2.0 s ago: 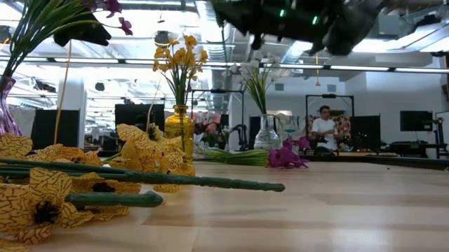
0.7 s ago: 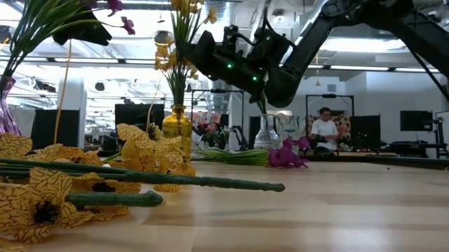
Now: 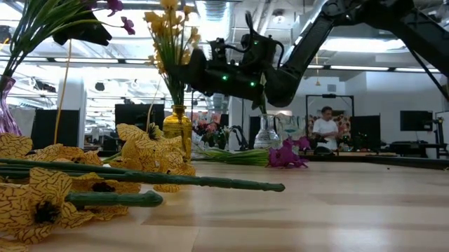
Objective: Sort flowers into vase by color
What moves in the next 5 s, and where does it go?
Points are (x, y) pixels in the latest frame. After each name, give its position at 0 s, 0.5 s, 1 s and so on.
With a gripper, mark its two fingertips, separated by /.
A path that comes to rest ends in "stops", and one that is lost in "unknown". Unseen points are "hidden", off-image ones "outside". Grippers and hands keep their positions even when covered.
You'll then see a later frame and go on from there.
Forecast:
yellow flower bunch: (173, 55) (167, 62) (164, 63) (164, 63) (165, 63) (168, 63) (176, 62) (177, 62) (179, 62) (181, 62) (187, 62)
yellow flower bunch: (174, 76) (173, 76) (172, 76) (171, 76) (171, 76) (173, 76) (180, 74) (180, 74) (182, 74) (184, 74) (188, 74)
robot's right gripper: (169, 68)/(169, 69) (165, 82)/(166, 82) (164, 88)/(166, 90) (164, 89)/(166, 90) (161, 87)/(167, 91) (163, 85)/(168, 90) (170, 81)/(175, 86) (171, 81)/(176, 86) (173, 82)/(178, 86) (175, 82)/(179, 84) (179, 79)/(184, 81)

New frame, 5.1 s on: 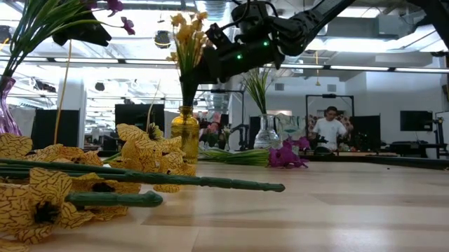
purple flower bunch: (261, 156) (261, 156) (261, 156) (261, 156) (261, 156) (261, 156) (261, 156) (261, 156) (264, 156) (270, 157) (281, 157)
robot's right gripper: (180, 79)/(185, 81) (183, 86)/(188, 88) (185, 87)/(190, 89) (191, 85)/(196, 86) (202, 89)/(205, 90) (229, 109)/(233, 111) (234, 139)/(238, 136) (239, 157)/(244, 152) (245, 160)/(247, 158) (257, 160)/(257, 159) (271, 160)/(271, 160)

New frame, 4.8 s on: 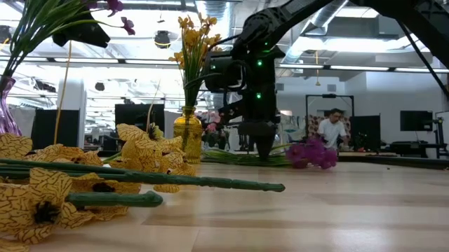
yellow flower bunch: (195, 64) (191, 63) (170, 56) stops
yellow flower bunch: (193, 74) (192, 73) (184, 69) stops
yellow glass vase: (187, 136) (184, 136) (168, 137) stops
purple flower bunch: (276, 157) (289, 158) (298, 159) (293, 159) (289, 159) (290, 158) stops
robot's right gripper: (266, 160)/(266, 160) (275, 161)/(275, 160) (280, 164)/(279, 163) (275, 165)/(274, 164) (274, 165)/(269, 163) (276, 157)/(263, 151) (259, 145)/(250, 140) (247, 149)/(239, 146) (251, 164)/(243, 160) (257, 164)/(248, 161) (262, 170)/(255, 167)

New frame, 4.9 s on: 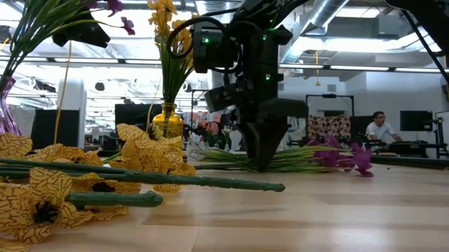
purple flower bunch: (293, 159) (293, 155) (282, 120) (262, 76) (250, 45) (243, 20) (227, 2) hidden hidden hidden hidden
robot's left gripper: (107, 47)/(109, 43) (107, 47)/(109, 42) (122, 7)/outside outside outside outside outside outside outside outside outside
robot's right gripper: (262, 170)/(254, 166) (262, 167)/(262, 167) (263, 128)/(262, 128) (246, 81)/(245, 80) (237, 42)/(236, 41) (237, 4)/(237, 3) outside outside outside outside outside

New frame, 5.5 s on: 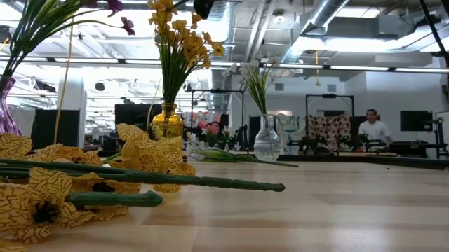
purple flower bunch: (181, 3) (185, 9) (190, 14) (193, 19) (194, 17) (194, 10) hidden hidden (35, 11) (22, 23) (11, 34)
robot's left gripper: outside outside outside outside outside outside outside outside outside (102, 1)/(102, 1) outside
robot's right gripper: outside outside outside outside outside outside (295, 8)/(297, 4) (289, 37)/(293, 32) (284, 43)/(288, 39) (286, 67)/(290, 62) (281, 71)/(286, 66)

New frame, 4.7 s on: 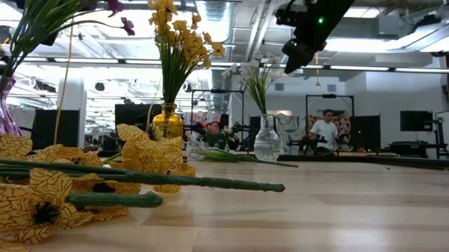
purple flower bunch: (14, 31) (8, 35) (11, 31) (10, 31) (10, 30) (12, 28) (14, 29) (18, 39) (21, 45) (23, 48) (25, 50)
purple flower bunch: (48, 29) (46, 28) (42, 25) (37, 25) (32, 25) (29, 23) (35, 25) (53, 33) (62, 37) (68, 39) (72, 41)
purple glass vase: (6, 120) (6, 120) (6, 120) (6, 120) (6, 120) (2, 120) (4, 120) (15, 123) stops
robot's left gripper: (95, 4)/(95, 4) outside outside outside (72, 8)/(72, 8) (65, 18)/(65, 17) (69, 14)/(69, 14) (75, 36)/(75, 36) (72, 54)/(72, 54) (73, 58)/(70, 53) (71, 60)/(66, 52)
robot's right gripper: (285, 72)/(290, 67) (278, 69)/(283, 65) (276, 66)/(281, 62) stops

